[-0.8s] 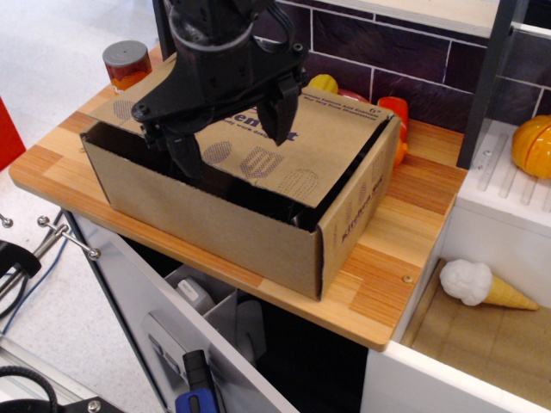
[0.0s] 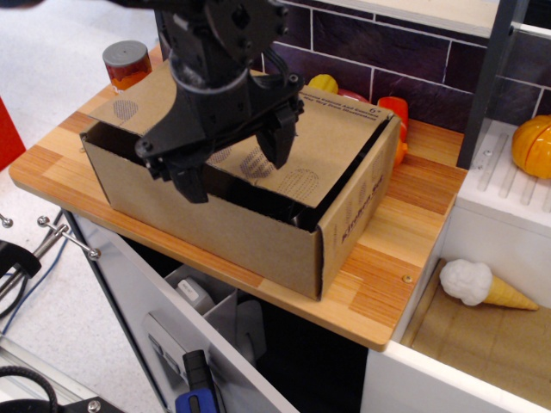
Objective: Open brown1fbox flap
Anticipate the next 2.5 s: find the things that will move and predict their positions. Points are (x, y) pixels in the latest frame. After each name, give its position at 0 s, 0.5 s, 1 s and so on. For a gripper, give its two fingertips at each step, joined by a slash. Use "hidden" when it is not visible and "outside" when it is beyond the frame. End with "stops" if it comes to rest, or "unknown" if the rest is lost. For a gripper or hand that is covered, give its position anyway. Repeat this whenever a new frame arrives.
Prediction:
brown cardboard box flap: (244, 124) (245, 123) (248, 117) (249, 103) (273, 62) (296, 38)
black robot gripper: (199, 201)/(279, 166) (208, 209)/(284, 169) (213, 186)/(288, 148) (215, 159)/(289, 121) (260, 89)/(311, 52) (296, 44)/(336, 10)

